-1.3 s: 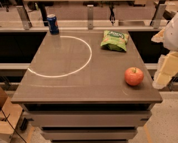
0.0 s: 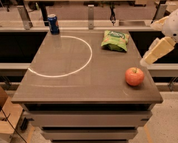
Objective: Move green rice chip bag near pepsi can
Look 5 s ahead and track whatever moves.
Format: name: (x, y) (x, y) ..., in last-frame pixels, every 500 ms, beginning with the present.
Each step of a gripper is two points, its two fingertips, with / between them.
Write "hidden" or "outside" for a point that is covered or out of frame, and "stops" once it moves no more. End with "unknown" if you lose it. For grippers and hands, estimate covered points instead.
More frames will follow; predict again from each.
green rice chip bag: (115, 41) (115, 41) (115, 41) (115, 41) (115, 41) (115, 41) (114, 40) (114, 40) (113, 39) (104, 35) (92, 28)
robot gripper: (143, 63)/(152, 26) (133, 60)/(145, 28) (123, 57)/(138, 30) (115, 54)/(132, 32) (111, 52)/(127, 33) (107, 49)/(122, 35) (107, 48)/(119, 36) (109, 48)/(118, 37) (110, 46)/(113, 41) (104, 37)/(106, 34) (93, 27)/(95, 24)

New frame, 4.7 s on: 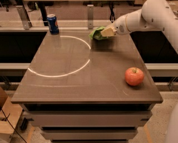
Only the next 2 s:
green rice chip bag: (101, 33) (91, 28) (89, 28) (79, 32) (73, 34)
robot gripper: (102, 34)/(103, 31) (93, 27)/(94, 24) (91, 27)/(92, 24) (80, 31)/(82, 28) (73, 33)/(75, 30)

